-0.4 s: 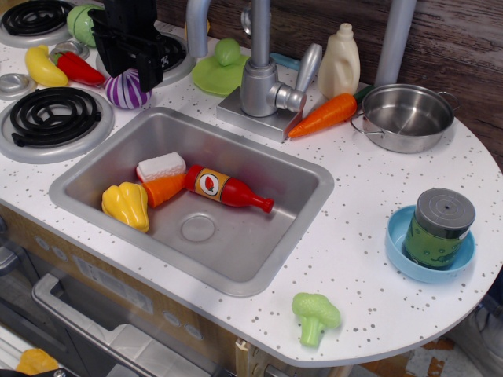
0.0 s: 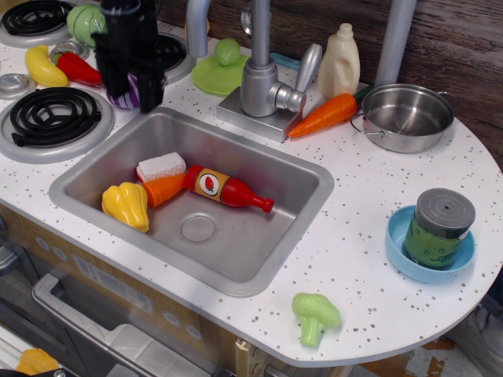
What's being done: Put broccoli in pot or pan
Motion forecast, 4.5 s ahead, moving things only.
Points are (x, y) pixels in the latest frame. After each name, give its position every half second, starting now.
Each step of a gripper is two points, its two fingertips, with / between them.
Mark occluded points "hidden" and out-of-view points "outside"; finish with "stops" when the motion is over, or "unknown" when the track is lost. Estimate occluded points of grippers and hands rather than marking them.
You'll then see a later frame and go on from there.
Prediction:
green toy broccoli: (315, 317) (315, 317) (315, 317) (315, 317) (315, 317) (315, 317) (309, 313) (307, 314) (303, 204) (356, 122)
black robot gripper: (116, 97)/(148, 112) (141, 133)/(184, 151) (166, 170)/(220, 191) (243, 215)/(307, 245) (316, 283)/(382, 321) (291, 300)/(353, 333) (279, 309)/(336, 335) (276, 314)/(330, 337) (273, 204)/(327, 222) (332, 120)/(377, 140)

